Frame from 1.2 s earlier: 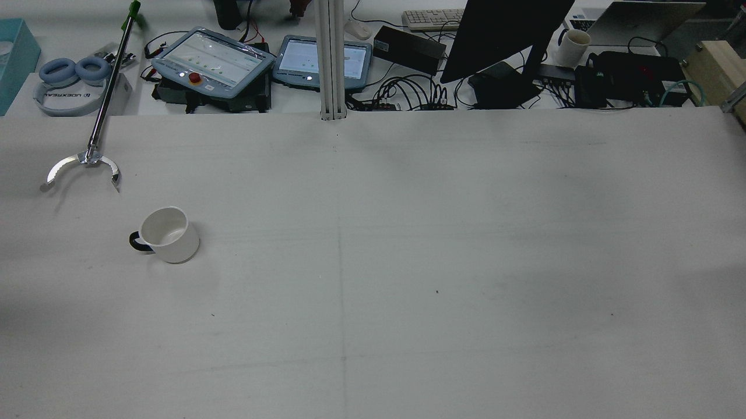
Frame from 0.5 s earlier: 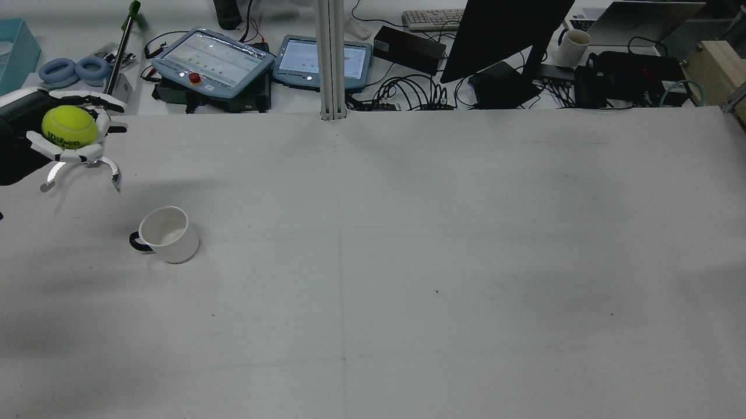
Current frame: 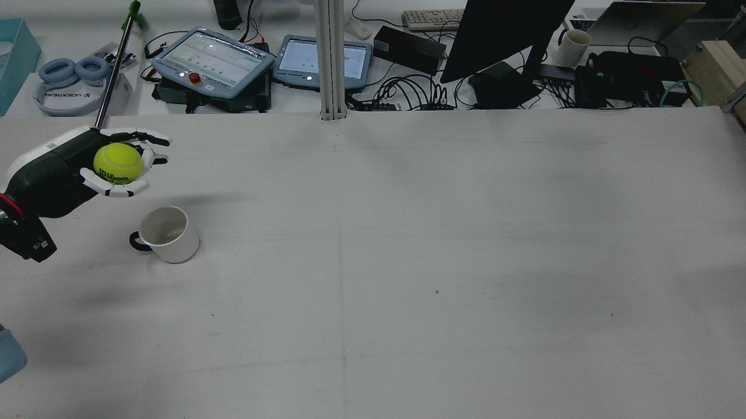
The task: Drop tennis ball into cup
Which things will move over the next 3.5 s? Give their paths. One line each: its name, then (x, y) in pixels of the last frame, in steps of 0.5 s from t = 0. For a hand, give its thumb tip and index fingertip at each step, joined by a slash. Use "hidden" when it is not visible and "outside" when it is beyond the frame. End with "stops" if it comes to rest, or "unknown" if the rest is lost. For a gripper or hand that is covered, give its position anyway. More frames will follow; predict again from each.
yellow tennis ball: (119, 164) (132, 175) (135, 177) (145, 184) (165, 226) (168, 236) stops
five-fingered robot hand: (148, 183)/(170, 143) (159, 192)/(183, 152) (162, 192)/(180, 141) (170, 187)/(171, 122) (170, 196)/(174, 118) (144, 167)/(142, 87) outside outside

